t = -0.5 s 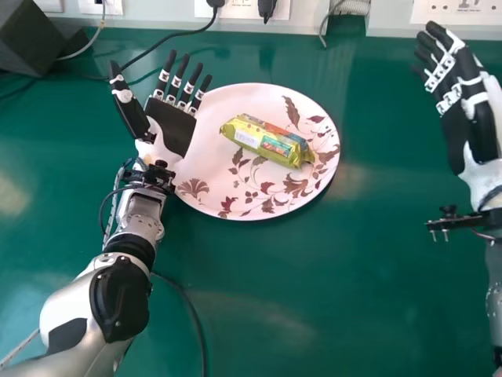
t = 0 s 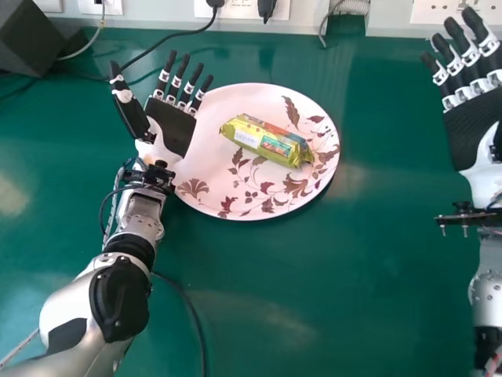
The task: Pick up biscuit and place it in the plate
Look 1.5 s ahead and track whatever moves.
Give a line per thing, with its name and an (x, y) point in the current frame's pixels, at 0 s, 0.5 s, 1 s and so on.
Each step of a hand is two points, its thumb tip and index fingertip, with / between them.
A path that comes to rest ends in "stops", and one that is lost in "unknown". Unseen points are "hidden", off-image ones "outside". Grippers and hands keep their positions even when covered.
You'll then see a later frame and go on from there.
right robot hand: (500, 57)/(468, 10) (500, 69)/(476, 19) (500, 71)/(470, 23) (500, 74)/(465, 28)

